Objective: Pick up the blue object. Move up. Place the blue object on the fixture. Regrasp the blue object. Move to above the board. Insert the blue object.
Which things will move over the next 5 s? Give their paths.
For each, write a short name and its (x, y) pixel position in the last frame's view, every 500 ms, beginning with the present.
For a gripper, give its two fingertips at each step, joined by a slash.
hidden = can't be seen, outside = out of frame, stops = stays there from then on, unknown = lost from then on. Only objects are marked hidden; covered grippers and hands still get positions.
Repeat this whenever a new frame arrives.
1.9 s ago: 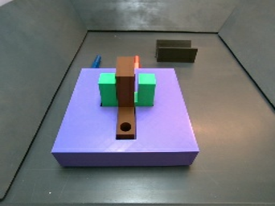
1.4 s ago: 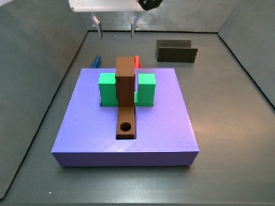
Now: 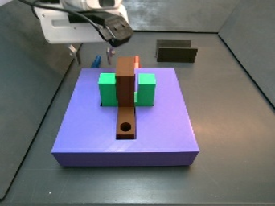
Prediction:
blue peg: (95, 65) (95, 65) (95, 65) (96, 66) (97, 67) (94, 56) (103, 36) (128, 29) (142, 22) (151, 16) (160, 20)
gripper: (109, 64)/(80, 65) (109, 71)/(80, 72) (100, 71)/(88, 72) (102, 69)/(89, 70) (103, 69)/(90, 70) (100, 56)/(87, 57) (105, 32)/(91, 33) (135, 23)/(120, 25) (148, 17)/(135, 19) (158, 9)/(144, 10) (167, 14)/(153, 13)

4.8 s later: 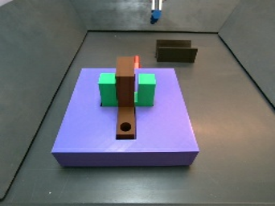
blue peg: (156, 16) (166, 25) (172, 32) (175, 38) (176, 42) stops
gripper: (163, 11)/(149, 11) (173, 20)/(160, 20) (183, 28)/(170, 29) (183, 34)/(171, 35) (182, 38)/(170, 39) (190, 37)/(162, 40) (192, 40)/(164, 42) (191, 29)/(162, 33) (206, 15)/(175, 18) (203, 17)/(173, 19) (196, 24)/(166, 24)

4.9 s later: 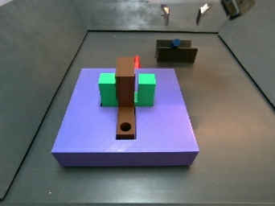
blue peg: (176, 43) (176, 43) (176, 43) (176, 43) (176, 43) (176, 43) hidden hidden hidden hidden (188, 12)
gripper: (197, 23)/(167, 23) (198, 32)/(168, 32) (193, 40)/(164, 41) (190, 38)/(162, 40) (191, 42)/(164, 43) (192, 44)/(166, 44) (190, 44)/(163, 45) (182, 45)/(170, 45) (184, 44)/(172, 44) (186, 42)/(174, 42) (192, 24)/(179, 24)

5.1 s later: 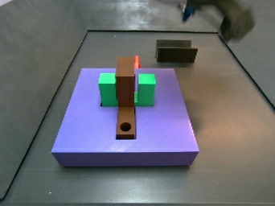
blue peg: (188, 12) hidden hidden hidden hidden hidden hidden (122, 68) (128, 79) (135, 96) (133, 101)
gripper: (194, 14)/(180, 14) outside outside outside outside outside outside (139, 53)/(108, 51) (137, 84)/(108, 82) (148, 95)/(121, 94) (142, 100)/(116, 100)

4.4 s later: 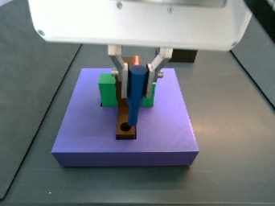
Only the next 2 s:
blue peg: (136, 95) (133, 100) (131, 106) (128, 111) (128, 118)
gripper: (148, 93)/(121, 92) (143, 99)/(117, 99) (140, 103)/(115, 102) (140, 113)/(116, 113) (140, 121)/(117, 121)

